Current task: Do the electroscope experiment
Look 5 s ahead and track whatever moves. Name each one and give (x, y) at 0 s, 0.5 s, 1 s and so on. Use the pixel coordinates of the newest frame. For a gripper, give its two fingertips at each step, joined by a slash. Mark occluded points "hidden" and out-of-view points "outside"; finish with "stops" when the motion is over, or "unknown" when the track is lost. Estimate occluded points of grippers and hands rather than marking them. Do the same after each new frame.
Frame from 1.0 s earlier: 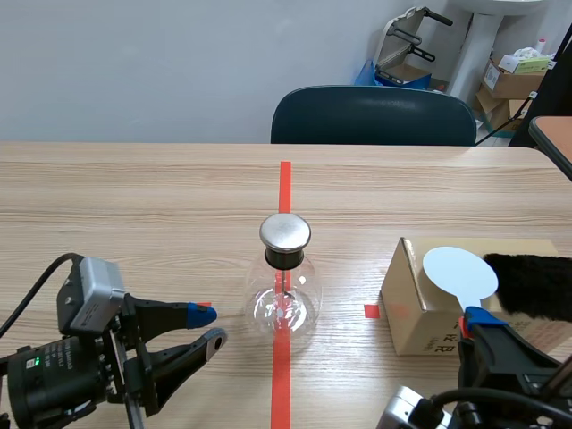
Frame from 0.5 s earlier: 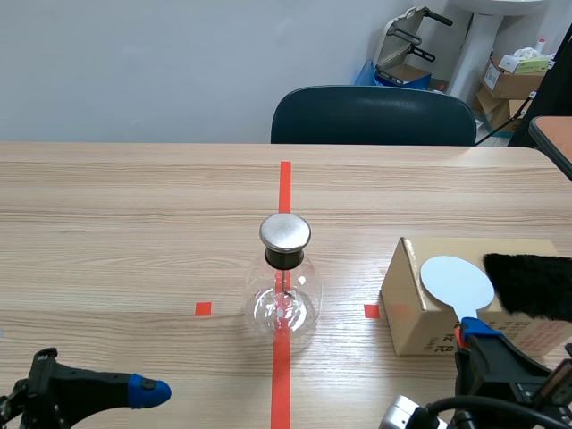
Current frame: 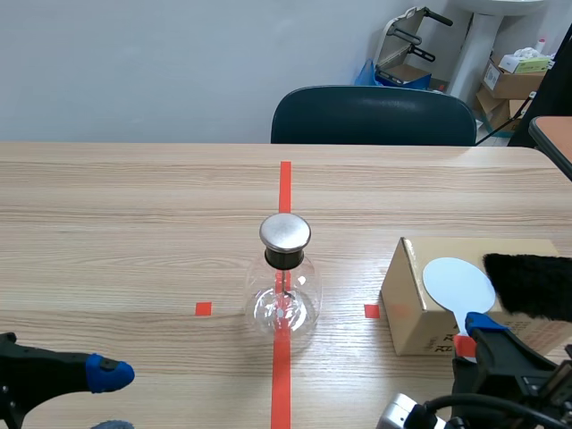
robot's left gripper: (129, 380)/(129, 423) (121, 368)/(121, 408) (124, 372)/(123, 412) (128, 368)/(129, 410) stops
robot's right gripper: (465, 341)/(472, 328) (449, 365)/(489, 298) stops

